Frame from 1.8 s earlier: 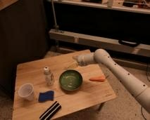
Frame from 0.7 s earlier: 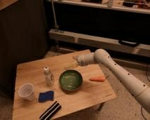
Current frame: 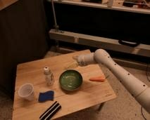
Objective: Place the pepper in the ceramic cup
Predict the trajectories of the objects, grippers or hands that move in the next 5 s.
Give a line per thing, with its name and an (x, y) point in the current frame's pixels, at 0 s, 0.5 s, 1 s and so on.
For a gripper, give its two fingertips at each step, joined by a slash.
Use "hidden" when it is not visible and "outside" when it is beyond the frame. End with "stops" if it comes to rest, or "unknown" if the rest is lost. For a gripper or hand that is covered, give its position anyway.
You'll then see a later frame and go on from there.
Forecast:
robot's right gripper: (72, 59)/(66, 69) (75, 56)/(68, 67) (84, 45)/(79, 58) (93, 47)/(88, 61) (97, 55)/(92, 69) (97, 55)/(92, 69) (98, 61)/(94, 75) (99, 71)/(96, 84) (103, 72)/(101, 86) (104, 73)/(102, 86) (103, 73)/(101, 86)

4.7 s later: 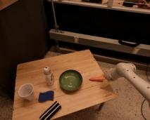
robot's right gripper: (103, 73)/(101, 86) (101, 75)/(100, 85) (99, 76)/(99, 85) (98, 75)/(98, 81) (98, 75)/(98, 84) (99, 73)/(99, 86) (99, 74)/(99, 87) (100, 78)/(99, 85) (100, 81)/(100, 82) stops

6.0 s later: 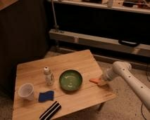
robot's right gripper: (100, 81)/(100, 82) (100, 81)/(100, 82) (100, 78)/(99, 85) (101, 75)/(99, 88) (101, 75)/(99, 88) (102, 73)/(101, 88) (103, 70)/(102, 86) (102, 71)/(101, 86) (105, 72)/(103, 86) (106, 72)/(104, 86) (104, 72)/(103, 86)

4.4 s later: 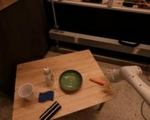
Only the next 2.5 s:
orange toy carrot: (98, 81) (98, 81) (98, 81) (99, 80) (98, 79) (97, 77)
robot's right gripper: (106, 72)/(104, 86) (104, 72)/(103, 86) (103, 73)/(102, 85) (103, 77)/(103, 82) (102, 78)/(102, 83) (101, 79)/(101, 80)

